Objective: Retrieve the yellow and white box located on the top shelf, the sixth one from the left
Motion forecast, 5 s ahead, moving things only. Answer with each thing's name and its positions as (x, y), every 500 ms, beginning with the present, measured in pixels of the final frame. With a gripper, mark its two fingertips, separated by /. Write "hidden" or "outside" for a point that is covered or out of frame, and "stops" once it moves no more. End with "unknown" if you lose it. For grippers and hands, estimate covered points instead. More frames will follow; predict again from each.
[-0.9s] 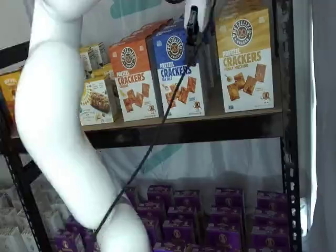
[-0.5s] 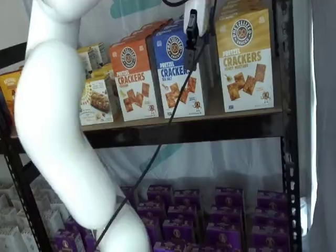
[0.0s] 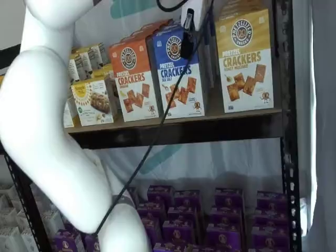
gripper: (187, 56)/(195, 33) (193, 41)/(202, 13) (207, 33)/(213, 3) (217, 34)/(221, 8) (221, 37)/(224, 11) (226, 38)/(228, 15) (226, 36)/(228, 18) (228, 38)/(229, 21) (230, 39)/(231, 26) (229, 40)/(230, 27) (228, 40)/(230, 30)

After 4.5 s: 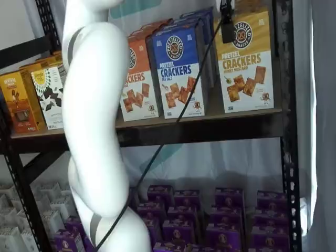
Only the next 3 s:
yellow and white pretzel cracker box: (245, 63) (243, 63) (241, 63) (238, 64) (229, 71) (221, 78) (215, 82)
gripper: (229, 40)/(230, 27) (228, 40)/(230, 30) (227, 40)/(228, 30) (224, 38)/(226, 28) (217, 39)/(219, 28) (206, 48)/(209, 37) (193, 58)/(197, 48)

